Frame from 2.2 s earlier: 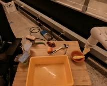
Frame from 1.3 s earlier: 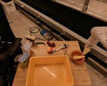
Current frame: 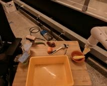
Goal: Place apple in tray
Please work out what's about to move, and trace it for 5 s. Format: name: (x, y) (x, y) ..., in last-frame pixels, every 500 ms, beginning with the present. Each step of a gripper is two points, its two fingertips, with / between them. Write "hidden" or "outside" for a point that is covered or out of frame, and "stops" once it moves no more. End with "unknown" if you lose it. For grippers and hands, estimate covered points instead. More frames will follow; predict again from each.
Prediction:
robot's right gripper: (84, 54)/(85, 47) (80, 49)/(81, 41) (71, 47)/(71, 39) (72, 46)/(72, 39) (74, 43)/(75, 35) (66, 45)/(66, 38) (56, 49)/(56, 42) (56, 50)/(56, 42) (53, 52)/(54, 45) (50, 53)/(50, 46) (49, 52)/(49, 47)

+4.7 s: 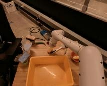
red-orange apple: (50, 50) (50, 50) (51, 49) (52, 51) (54, 53) (56, 56) (58, 63) (58, 65) stops
robot's right gripper: (49, 52)/(49, 46) (49, 52)/(49, 48) (50, 50)/(50, 49) (51, 45)/(51, 44) (53, 45)/(52, 45) (56, 54)/(56, 53) (59, 66)/(56, 62) stops

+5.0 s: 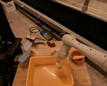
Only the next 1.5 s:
robot's right gripper: (59, 67)/(56, 63) (59, 67)/(56, 63) (62, 69)/(54, 60) (62, 69)/(54, 60)

